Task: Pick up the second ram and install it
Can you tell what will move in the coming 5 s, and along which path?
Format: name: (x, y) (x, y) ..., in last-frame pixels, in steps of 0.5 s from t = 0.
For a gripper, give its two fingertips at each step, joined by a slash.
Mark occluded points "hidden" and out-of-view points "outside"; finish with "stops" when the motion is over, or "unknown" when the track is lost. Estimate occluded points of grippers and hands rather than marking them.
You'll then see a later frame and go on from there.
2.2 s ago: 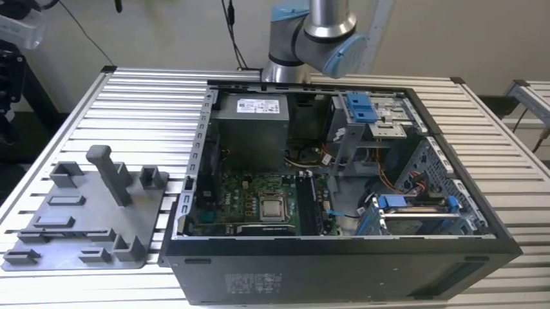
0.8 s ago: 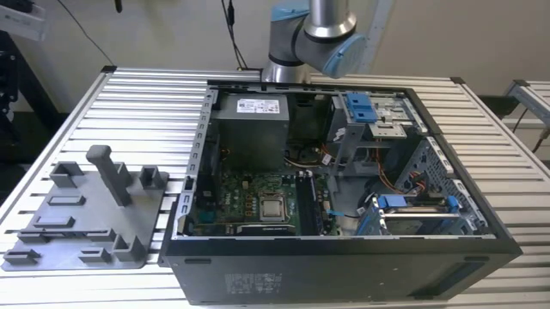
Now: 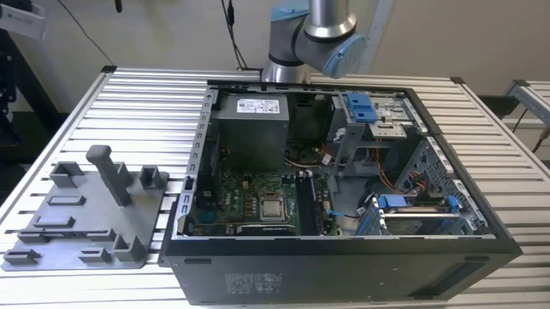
gripper: (10, 146)/(10, 147) (10, 147)/(10, 147) (10, 147)/(9, 147) (11, 146)/(8, 149) (15, 141)/(4, 154) (16, 140)/(3, 155) (16, 140)/(3, 155) (16, 140)/(3, 155) (18, 144)/(6, 159) (19, 151)/(7, 166) (20, 152)/(9, 167)

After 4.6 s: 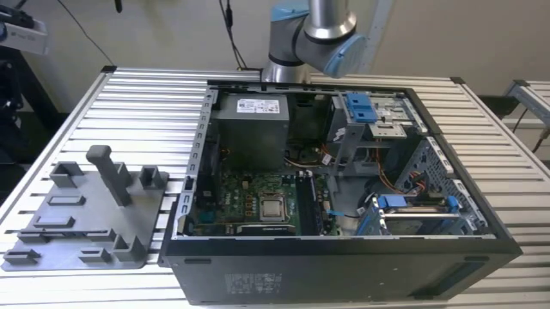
gripper: (19, 150)/(8, 166) (19, 152)/(8, 168) (21, 157)/(11, 172) (24, 161)/(14, 176) (27, 165)/(18, 181) (31, 170)/(22, 185) (34, 175)/(25, 191) (37, 179)/(29, 195) (40, 182)/(32, 197) (42, 184)/(34, 200) (44, 187)/(36, 202)

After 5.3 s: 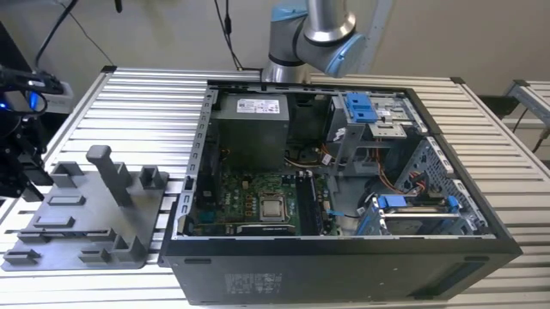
gripper: (44, 188)/(37, 203) (45, 190)/(37, 205) (46, 193)/(39, 209) (48, 198)/(41, 213) (50, 202)/(43, 217) (52, 205)/(45, 220) (53, 207)/(47, 222) (54, 209)/(48, 224) (55, 210)/(48, 225) (56, 212)/(49, 227) (58, 215)/(52, 230)

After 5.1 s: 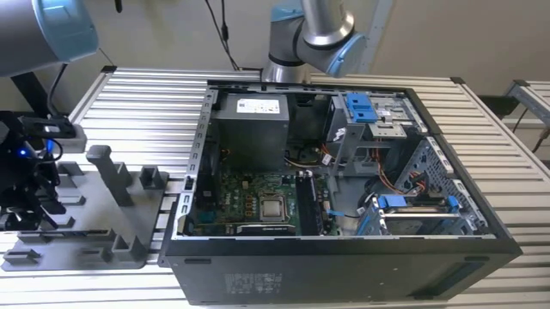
gripper: (58, 216)/(52, 231) (61, 222)/(55, 237) (63, 225)/(57, 240) (64, 227)/(59, 242) (65, 228)/(59, 243) (66, 230)/(61, 245) (68, 231)/(63, 246) (68, 231)/(63, 246) (67, 235)/(64, 241) stops

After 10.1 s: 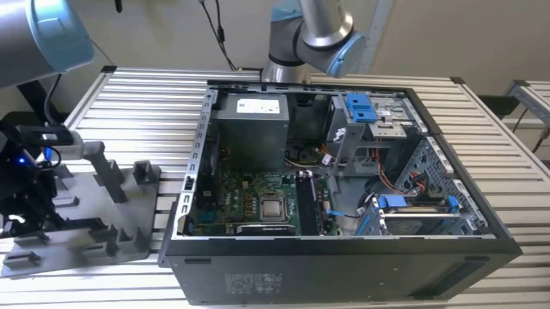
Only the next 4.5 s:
RAM stick: (58, 226) (58, 224) (56, 223) (54, 220) (52, 218) (51, 216) (50, 214) stops
gripper: (57, 229)/(56, 231) (56, 228)/(55, 230) (53, 226)/(52, 228) (51, 223)/(50, 225) (49, 221)/(48, 224) (47, 219)/(46, 222) (44, 217)/(43, 219) (44, 216)/(43, 219) stops

